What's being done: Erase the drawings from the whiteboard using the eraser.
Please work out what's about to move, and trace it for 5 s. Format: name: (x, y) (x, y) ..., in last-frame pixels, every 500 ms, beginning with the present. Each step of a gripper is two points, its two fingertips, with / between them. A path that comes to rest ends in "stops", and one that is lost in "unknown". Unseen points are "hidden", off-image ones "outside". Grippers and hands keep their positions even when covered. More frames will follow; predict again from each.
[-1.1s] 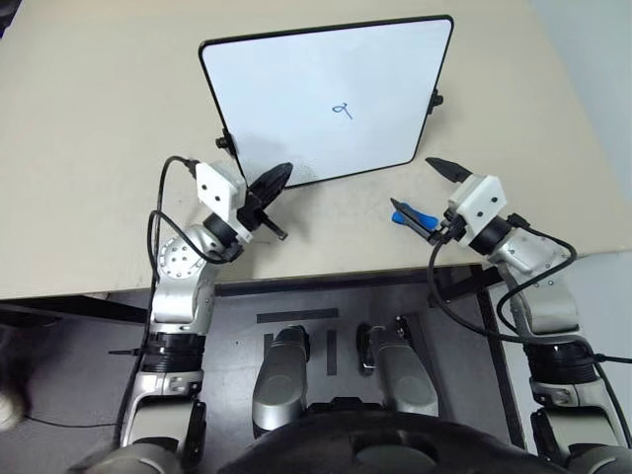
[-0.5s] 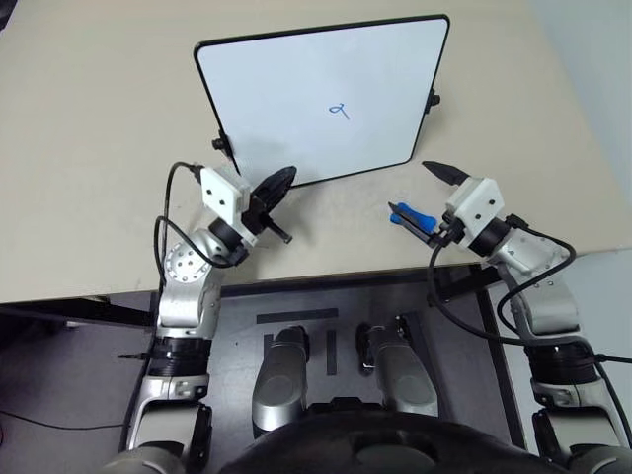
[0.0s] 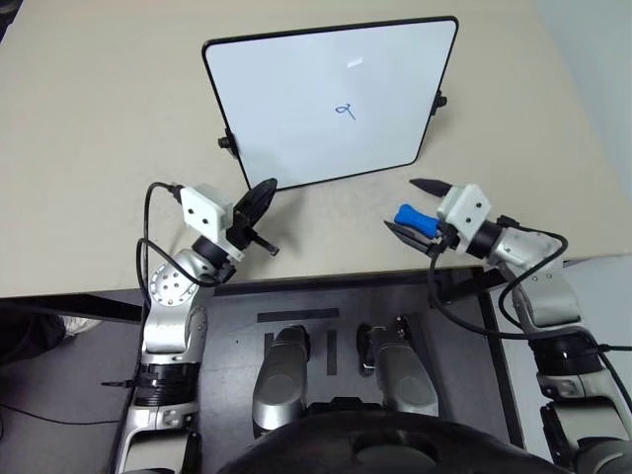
blue bone-shaped eraser: (414, 219) (414, 219) (409, 224) (410, 221) (411, 218) (413, 217) (407, 203) (381, 146) (355, 118) (352, 125) (348, 99)
left gripper: (274, 179)/(276, 181) (290, 174)/(293, 177) (291, 172)/(294, 175) stops
right gripper: (409, 181)/(383, 221) (415, 205)/(392, 242) (408, 213)/(407, 218) (410, 206)/(404, 219) (412, 202)/(401, 222) (411, 211)/(400, 228) (406, 200)/(401, 209) (382, 145)/(376, 155) (352, 119)/(348, 127) (348, 125)/(344, 133) (345, 101)/(340, 111)

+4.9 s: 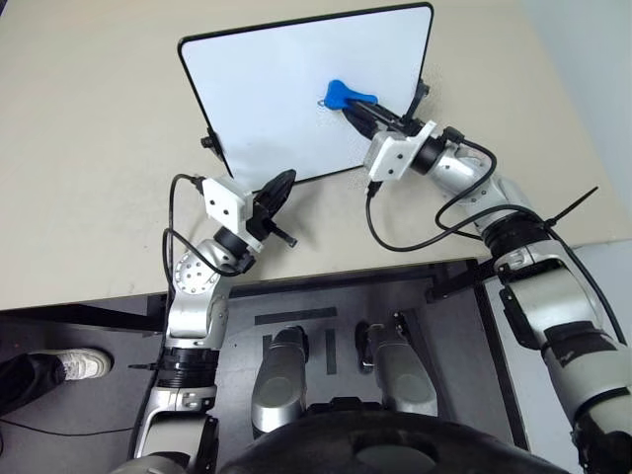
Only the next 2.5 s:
blue bone-shaped eraser: (350, 98) (341, 104) (333, 110) (357, 156) (400, 206) (407, 211)
right gripper: (347, 100)/(342, 110) (337, 106)/(333, 115) (328, 112)/(325, 121) (353, 157)/(349, 165) (396, 206)/(393, 214) (417, 173)/(397, 210)

